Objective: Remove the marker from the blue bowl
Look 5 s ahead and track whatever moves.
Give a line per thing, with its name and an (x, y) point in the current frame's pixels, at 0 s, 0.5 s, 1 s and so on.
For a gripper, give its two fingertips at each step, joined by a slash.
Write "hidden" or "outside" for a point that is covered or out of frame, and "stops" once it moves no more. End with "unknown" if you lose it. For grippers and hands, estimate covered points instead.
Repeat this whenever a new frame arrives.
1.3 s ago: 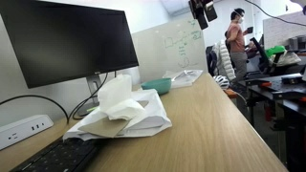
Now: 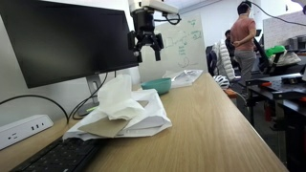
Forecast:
black two-finger robot gripper: (140, 62)/(158, 60) (141, 68)/(158, 66) (142, 73)/(157, 71) (147, 78)/(159, 76) (159, 84)/(165, 81) (157, 85)/(164, 83) (155, 85)/(162, 83) (154, 88)/(161, 86) (155, 80)/(161, 78) (157, 72)/(162, 70) (160, 66)/(165, 65)

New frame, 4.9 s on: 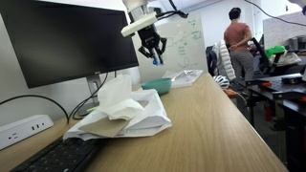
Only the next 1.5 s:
marker with blue cap: (158, 62) (172, 78) (176, 94) (176, 99)
black two-finger robot gripper: (158, 64)/(163, 63) (171, 79)/(176, 78) (173, 91)/(180, 89) (169, 89)/(180, 87)

